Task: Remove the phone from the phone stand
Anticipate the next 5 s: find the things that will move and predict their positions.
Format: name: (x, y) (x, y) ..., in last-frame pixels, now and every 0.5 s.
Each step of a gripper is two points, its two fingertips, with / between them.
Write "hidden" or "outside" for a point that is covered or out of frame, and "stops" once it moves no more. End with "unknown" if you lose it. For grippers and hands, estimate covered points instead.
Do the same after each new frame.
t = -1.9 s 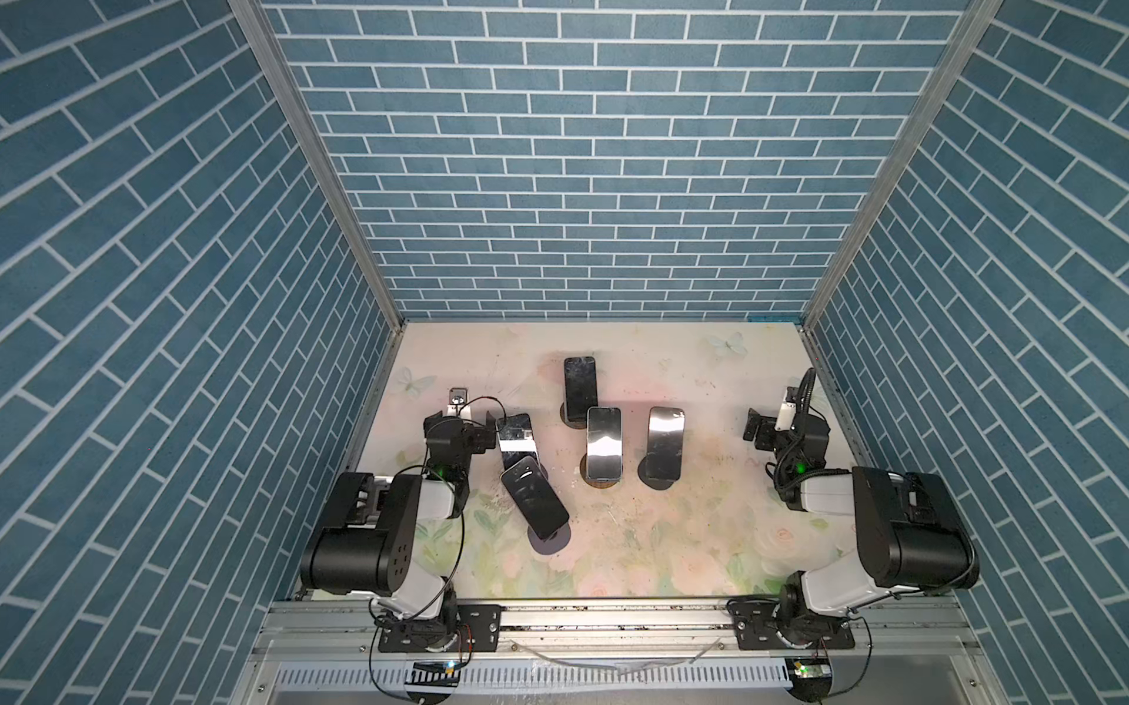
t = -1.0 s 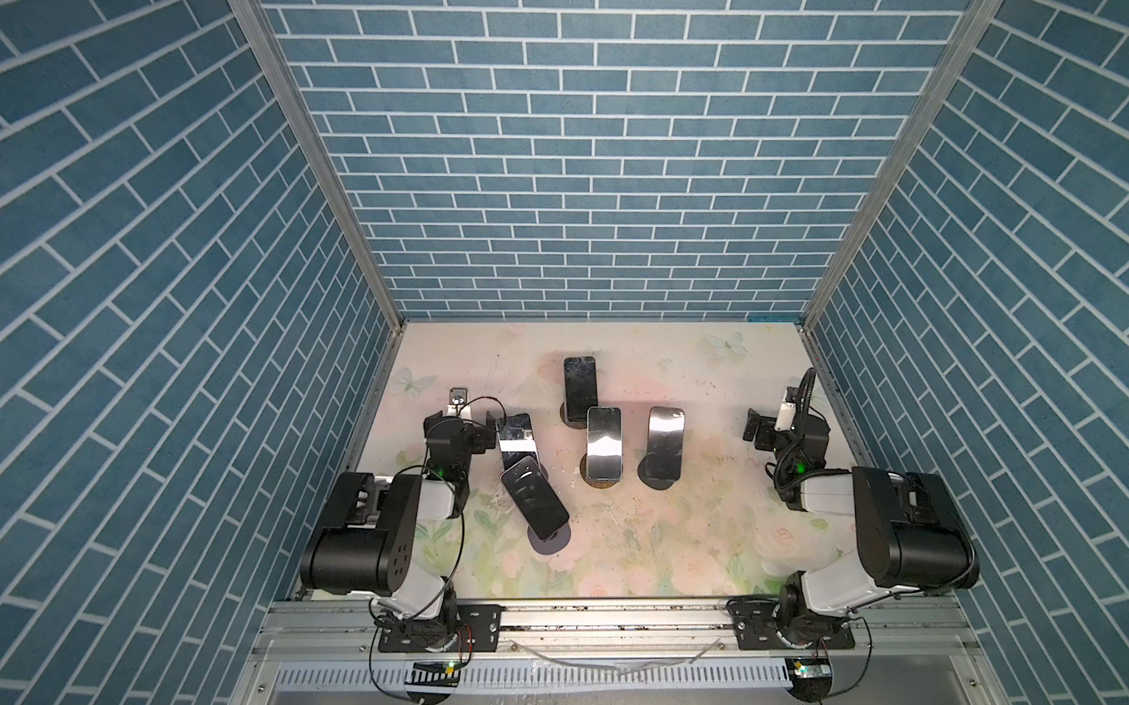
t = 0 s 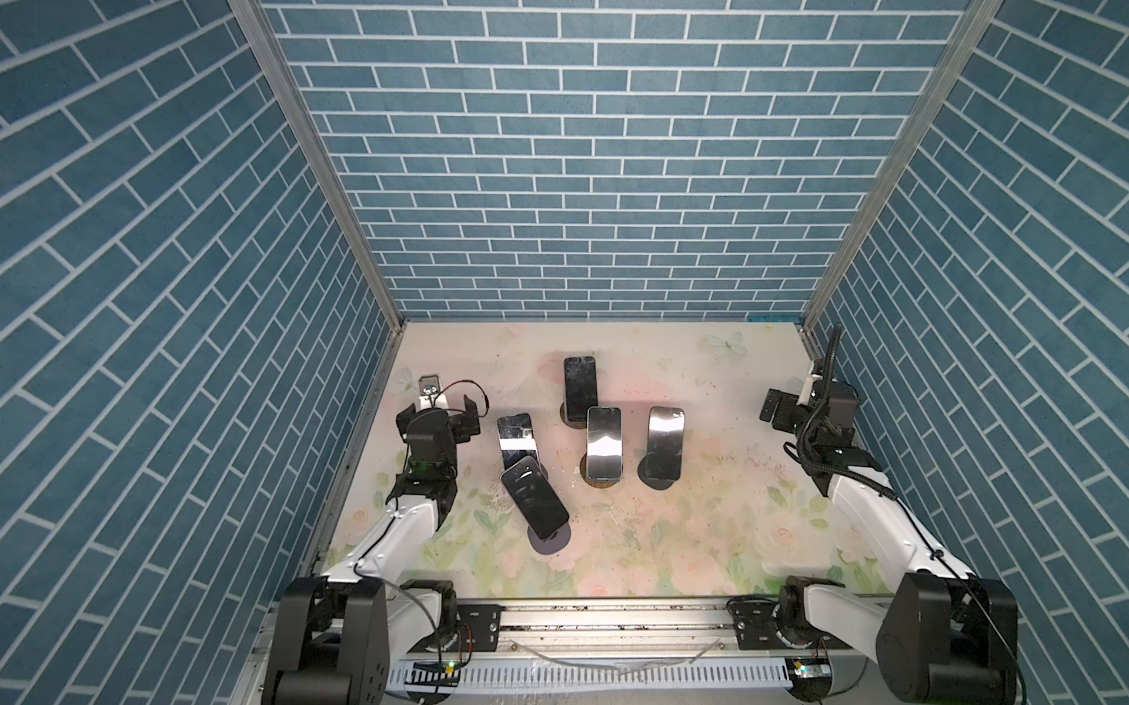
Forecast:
black smartphone: (665, 442) (665, 442) (665, 442) (665, 442) (665, 442) (665, 440) (668, 428) (709, 405) (717, 419) (704, 419) (696, 417)
robot's left gripper: (416, 405)/(464, 398) (410, 420)/(458, 404) (448, 402)/(495, 395) (461, 399)/(507, 394) stops
robot's right gripper: (769, 394)/(815, 405) (732, 395)/(776, 404) (674, 397)/(716, 399) (646, 422)/(688, 420) (642, 427)/(684, 425) (645, 427)/(677, 426) (646, 409)/(679, 408) (692, 378)/(726, 381) (701, 398)/(734, 400) (682, 411)/(711, 410) (677, 400)/(705, 400)

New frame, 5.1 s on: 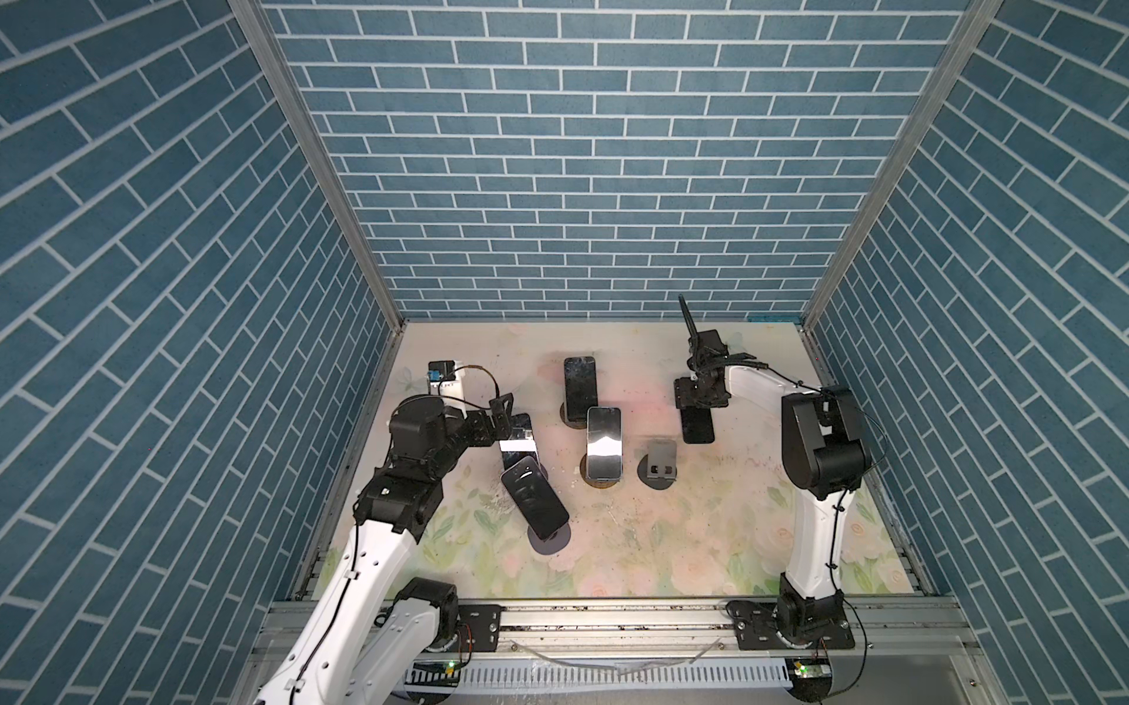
grey phone stand with dark round base: (658, 462) (658, 462) (658, 462) (658, 462) (658, 462) (658, 462) (658, 462) (658, 462) (658, 462) (658, 460) (657, 406)
robot's right gripper: (677, 401)/(704, 401) (674, 402)/(701, 401) (674, 402)/(701, 401) (674, 402)/(702, 401) (673, 402)/(703, 401) (681, 374)/(714, 376) (650, 424)/(686, 423) (644, 438)/(679, 437) (643, 449)/(672, 448) (645, 447)/(670, 447) (653, 393)/(676, 394)

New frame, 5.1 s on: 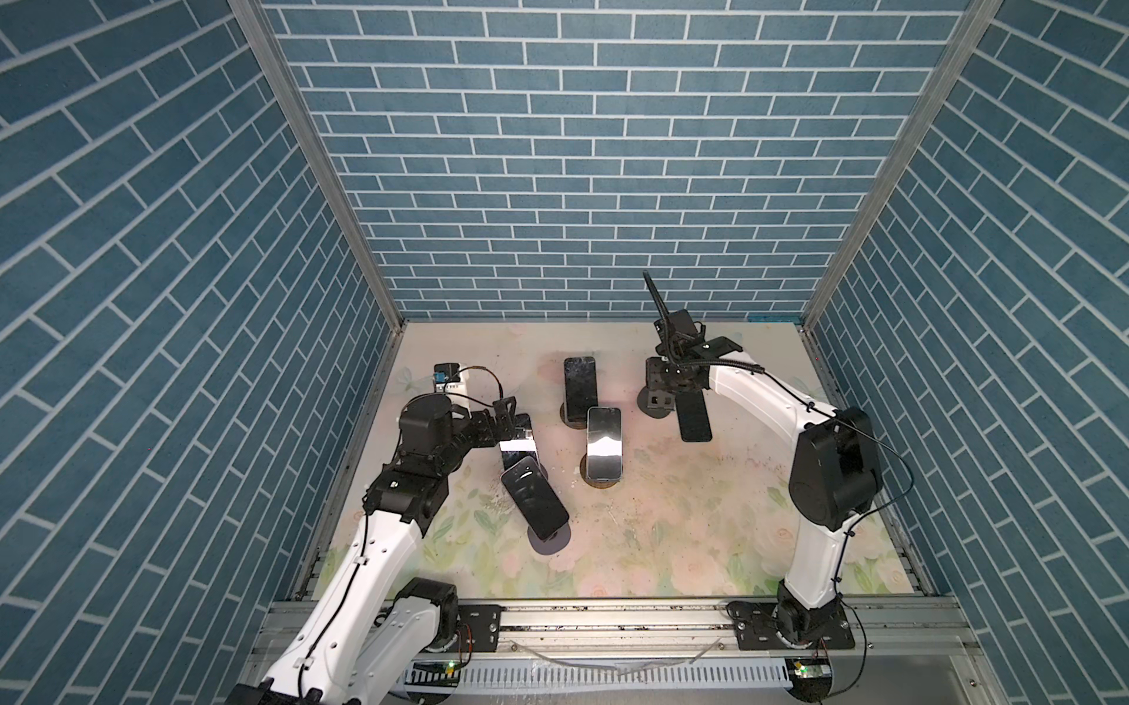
robot's right gripper: (648, 379)/(671, 379) (642, 366)/(664, 366) (637, 366)/(658, 366) (632, 367)/(662, 365) (638, 349)/(670, 348) (637, 379)/(670, 376) (615, 392)/(651, 385) (595, 404)/(636, 395) (586, 422)/(627, 414) (583, 427)/(621, 421) (583, 429)/(615, 425)

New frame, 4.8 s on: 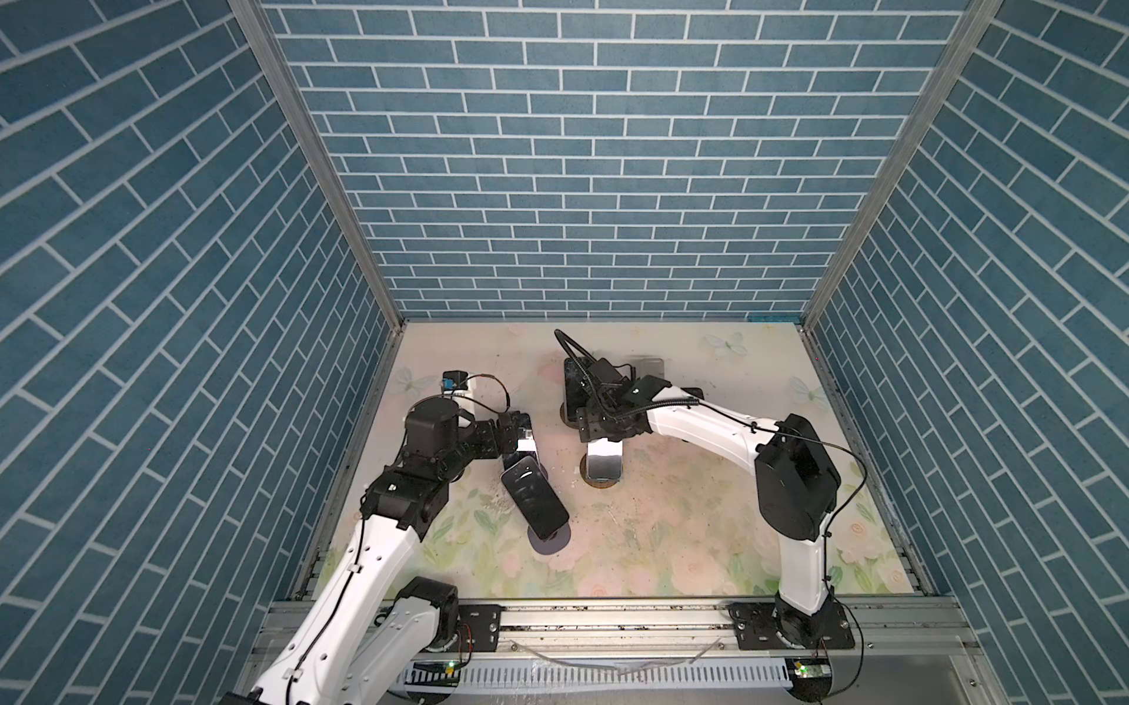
black smartphone: (603, 444) (603, 442) (603, 432) (640, 416) (661, 434) (659, 441) stops
robot's right gripper: (582, 429)/(617, 424) (581, 430)/(611, 425) (579, 417)/(609, 412) (619, 400)/(649, 398) (642, 416)/(672, 415) (639, 425)/(668, 424) stops

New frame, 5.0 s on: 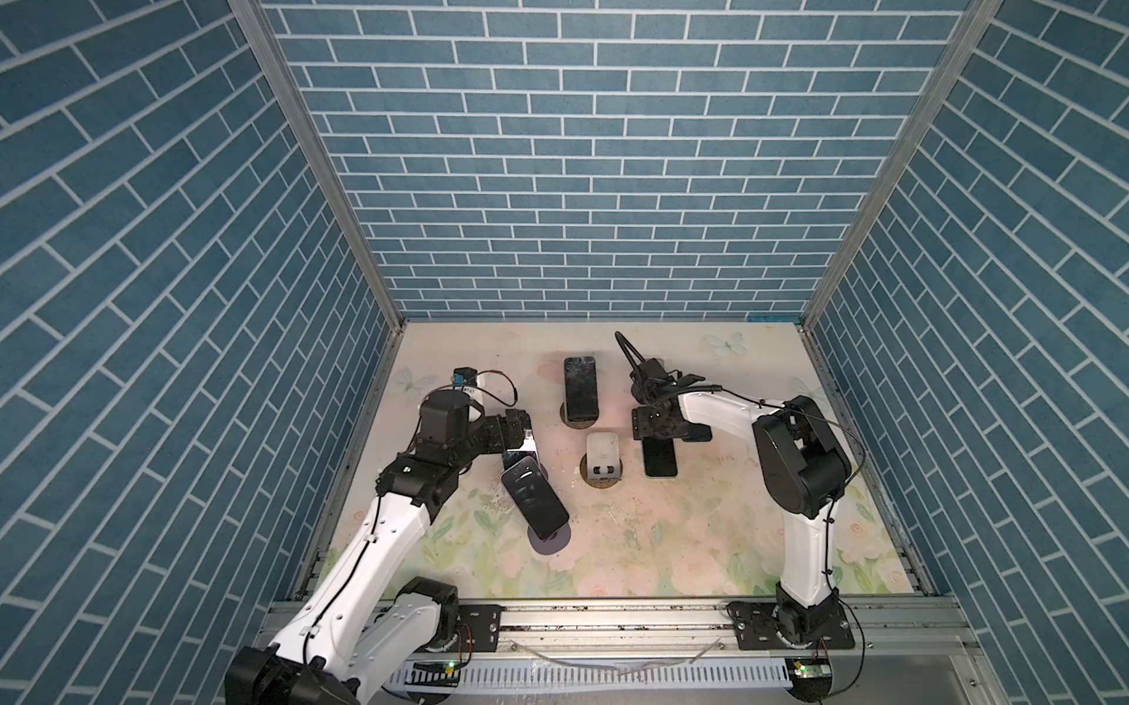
grey phone stand with wooden round base: (602, 458) (602, 458) (602, 458) (602, 458) (602, 458) (602, 458) (602, 458) (605, 454) (636, 427) (710, 418) (743, 415)
robot's right gripper: (640, 432)/(671, 431) (640, 433)/(671, 431) (639, 432)/(672, 430) (632, 413)/(667, 410) (604, 415)/(641, 408) (583, 440)/(621, 432) (584, 449)/(616, 443) (584, 449)/(612, 444) (626, 409)/(654, 409) (707, 398)/(737, 403) (729, 400)/(757, 407)

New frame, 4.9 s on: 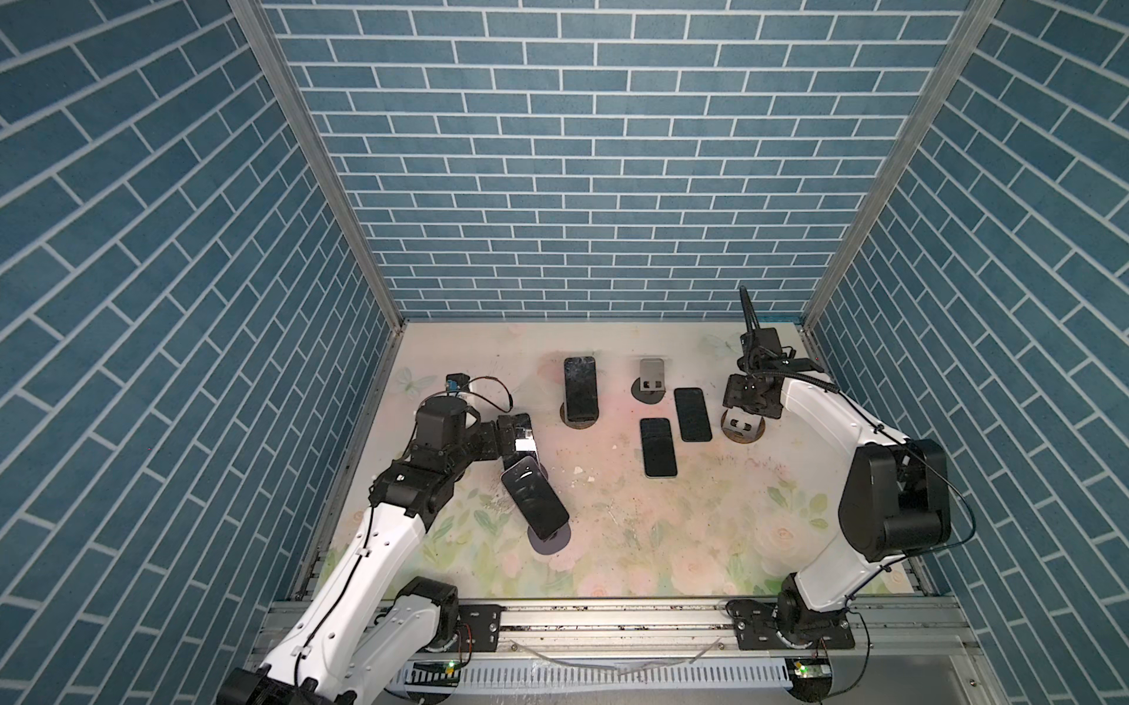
robot's left gripper: (468, 424)/(514, 420) (467, 421)/(513, 418) (466, 421)/(513, 418) (466, 423)/(512, 417) (467, 423)/(513, 417) (467, 423)/(513, 417) (461, 423)/(508, 416) (444, 430)/(492, 417) (423, 437)/(469, 417) (433, 441)/(471, 418) (435, 438)/(470, 413)
robot's right gripper: (730, 399)/(759, 406) (728, 401)/(756, 409) (724, 398)/(759, 409) (731, 385)/(767, 397) (720, 383)/(756, 393) (681, 389)/(718, 393) (641, 397)/(674, 395) (579, 440)/(610, 423) (541, 472)/(570, 443) (515, 499)/(544, 462) (510, 505)/(540, 467)

